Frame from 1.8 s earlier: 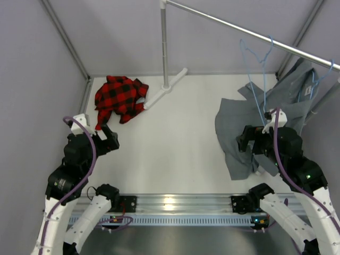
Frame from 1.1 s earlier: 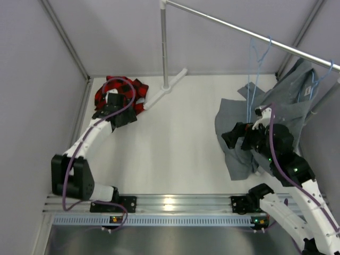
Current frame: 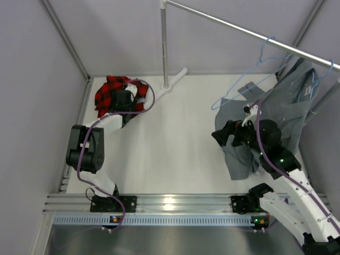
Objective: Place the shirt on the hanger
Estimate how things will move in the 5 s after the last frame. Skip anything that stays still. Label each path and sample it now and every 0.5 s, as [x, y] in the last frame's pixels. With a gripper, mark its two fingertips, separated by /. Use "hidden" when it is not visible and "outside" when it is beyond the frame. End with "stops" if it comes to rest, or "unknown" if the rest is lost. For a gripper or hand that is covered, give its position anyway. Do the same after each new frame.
red and black plaid shirt: [120, 99] [120, 99] [139, 96] [160, 117] [181, 170] [188, 178] [186, 174] [188, 169] [194, 164] [193, 168] [193, 167]
light blue wire hanger: [252, 76] [253, 73] [252, 74] [252, 76] [254, 77] [252, 74] [253, 78] [260, 72] [274, 81] [274, 86] [266, 88]
robot's left gripper: [113, 107]/[126, 110] [118, 107]/[126, 109] [119, 97]/[119, 97] [111, 43]/[111, 43] [162, 110]/[162, 110] [171, 135]/[171, 135] [161, 122]/[161, 122] [156, 119]/[156, 119] [179, 132]/[179, 132] [184, 136]/[184, 136] [184, 134]/[184, 134]
robot's right gripper: [213, 133]/[229, 129] [211, 133]/[226, 130] [209, 134]/[224, 130] [209, 130]/[222, 122] [215, 130]/[229, 120] [192, 159]/[204, 152] [189, 155]/[202, 150] [202, 147]/[202, 147] [223, 120]/[236, 118] [195, 138]/[209, 130] [191, 137]/[203, 129]

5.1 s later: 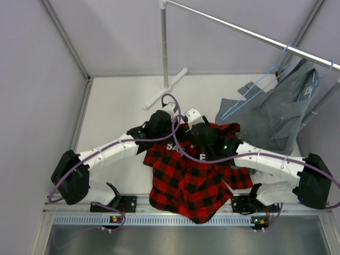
red and black plaid shirt: [193, 167] [193, 166] [192, 166] [192, 165] [193, 165] [193, 165] [193, 165] [183, 163] [182, 164] stops
light blue wire hanger: [260, 88] [267, 84] [268, 85] [270, 86] [271, 87] [269, 88] [272, 88] [270, 87] [275, 87] [270, 87] [272, 87]
robot's left gripper: [183, 135]/[183, 135] [182, 134]/[182, 134] [181, 131]/[181, 131] [178, 130]/[180, 130] [152, 124]/[169, 129] [140, 154]/[157, 151] [149, 162]/[149, 162] [104, 130]/[104, 130] [96, 139]/[114, 130] [150, 142]/[166, 145] [158, 135]/[174, 135]
robot's right gripper: [193, 133]/[202, 127] [186, 129]/[197, 121] [185, 136]/[196, 127] [192, 121]/[193, 121] [203, 119]/[204, 119] [206, 122]/[207, 121] [205, 122]/[205, 122] [198, 124]/[198, 124] [187, 123]/[187, 122] [184, 117]/[185, 117] [184, 118]/[185, 118]

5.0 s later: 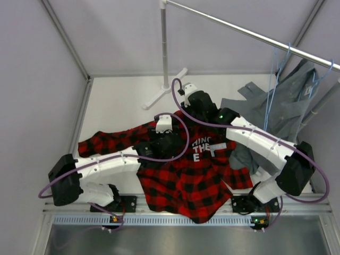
light blue wire hanger: [273, 87] [268, 87] [267, 86] [270, 85] [267, 83] [267, 83] [267, 83] [267, 84] [267, 84] [261, 83] [262, 83]
robot's left gripper: [158, 134]/[174, 134] [166, 133]/[170, 133] [164, 128]/[164, 128] [160, 128]/[160, 128] [167, 126]/[167, 126] [162, 130]/[162, 130] [161, 132]/[161, 132] [161, 133]/[161, 133] stops
robot's right gripper: [184, 118]/[185, 117] [184, 118]/[184, 118] [183, 119]/[183, 119] [177, 120]/[193, 112] [194, 106]/[213, 100] [225, 100]/[245, 103] [230, 99]/[250, 103] [237, 99]/[248, 101] [245, 100]/[250, 101] [249, 102]/[250, 102] [254, 107]/[255, 107]

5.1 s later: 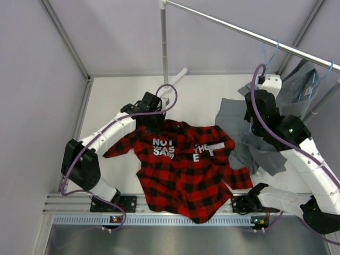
light blue wire hanger: [262, 83] [260, 83] [256, 81] [252, 78] [255, 78] [251, 76] [251, 67] [244, 68] [215, 107] [206, 124] [197, 121]
robot's left gripper: [162, 134]/[162, 134] [162, 133]/[162, 133] [162, 133]/[162, 133] [162, 133]/[162, 133] [162, 133]/[162, 133] [162, 133]/[162, 133] [162, 133]/[162, 133] [161, 131]/[161, 131] [160, 117]/[160, 117] [163, 116]/[163, 116] [165, 119]/[165, 119]
robot's right gripper: [254, 107]/[255, 107] [251, 107]/[251, 107] [251, 106]/[252, 106] [253, 105]/[256, 105] [254, 105]/[255, 105] [254, 100]/[254, 100] [255, 89]/[256, 89] [251, 87]/[251, 87] [228, 128]/[229, 128] [223, 141]/[223, 141] [212, 137]/[213, 137]

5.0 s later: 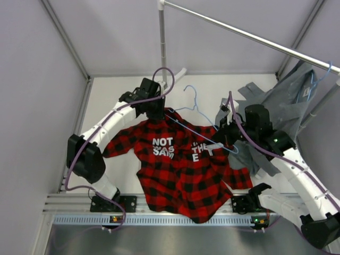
red and black plaid shirt: [180, 162] [178, 162] [178, 163] [178, 162] [178, 162] [175, 161] [172, 159] [172, 161] [173, 165] stops
light blue wire hanger: [197, 121] [183, 123] [174, 126] [168, 125] [168, 125] [170, 123] [170, 123] [170, 126] [171, 131] [171, 133] [172, 134]
robot's left gripper: [164, 119]/[164, 119] [159, 124]/[159, 124] [157, 129]/[157, 129] [158, 130]/[158, 130] [162, 126]/[162, 126] [159, 123]/[166, 128] [142, 106]/[159, 124] [157, 94]/[165, 118] [167, 106]/[169, 130] [169, 119]/[170, 131] [170, 129]/[170, 129]
robot's right gripper: [211, 137]/[212, 137] [200, 136]/[200, 135] [189, 139]/[189, 139] [180, 138]/[180, 138] [177, 136]/[177, 136] [178, 137]/[178, 136] [179, 136]/[179, 135] [184, 139]/[184, 139] [185, 144]/[185, 143] [187, 145]/[187, 145] [189, 144]/[189, 144]

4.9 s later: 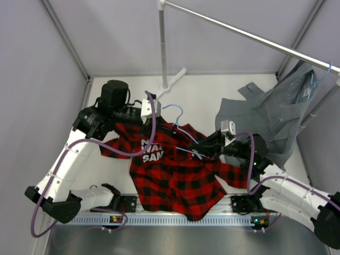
red and black plaid shirt: [173, 166] [173, 167] [173, 166] [174, 169] [174, 169] [174, 169] [174, 169] [175, 169] [177, 169] [178, 169] [178, 167]
light blue wire hanger: [172, 134] [171, 134] [164, 126] [159, 130] [158, 131] [158, 130] [157, 130] [158, 132] [159, 135] [164, 134] [168, 132]
robot's left gripper: [170, 127]/[170, 129] [168, 129]/[168, 130] [157, 120]/[157, 120] [152, 128]/[152, 128] [152, 128]/[153, 128] [152, 127]/[153, 128] [151, 126]/[152, 127] [151, 131]/[152, 131] [150, 137]/[151, 137] [156, 137]/[156, 138] [160, 135]/[160, 135]
robot's right gripper: [188, 145]/[188, 145] [190, 146]/[196, 126] [191, 138]/[199, 135] [181, 146]/[187, 145] [178, 148]/[181, 147] [178, 150]/[179, 149] [180, 148]/[180, 148] [192, 135]/[193, 135] [197, 123]/[197, 124] [199, 117]/[199, 117] [197, 114]/[197, 114]

